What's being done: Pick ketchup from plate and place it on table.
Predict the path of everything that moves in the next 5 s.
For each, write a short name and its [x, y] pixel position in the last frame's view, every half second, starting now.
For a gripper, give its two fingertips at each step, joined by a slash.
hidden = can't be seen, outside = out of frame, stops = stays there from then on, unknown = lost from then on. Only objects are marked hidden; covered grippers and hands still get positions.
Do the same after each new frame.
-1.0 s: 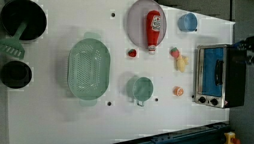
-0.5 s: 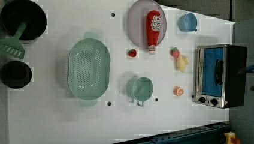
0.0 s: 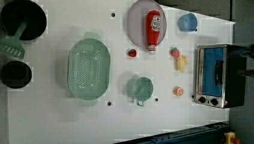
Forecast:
red ketchup bottle: [153, 30] [153, 30] [153, 30] [153, 30] [153, 30] [153, 30] [154, 31] [158, 33] [180, 29] [217, 31] [212, 55]
black robot gripper: [239, 54]/[237, 73] [189, 53]/[202, 64] [172, 47]/[185, 53] [164, 40]/[177, 45] [158, 36]/[170, 40] [152, 33]/[164, 36] [150, 31]/[161, 34] [154, 33]/[164, 36] [176, 28]/[187, 32] [213, 29]/[224, 35] [209, 53]/[220, 59]

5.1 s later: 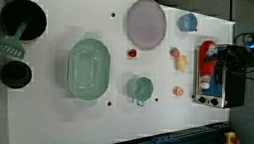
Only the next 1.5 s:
red ketchup bottle: [207, 63] [190, 73] [179, 77] [165, 84]
black robot gripper: [204, 60]/[215, 67] [186, 71]/[196, 77] [176, 74]/[185, 81] [167, 78]/[178, 85]

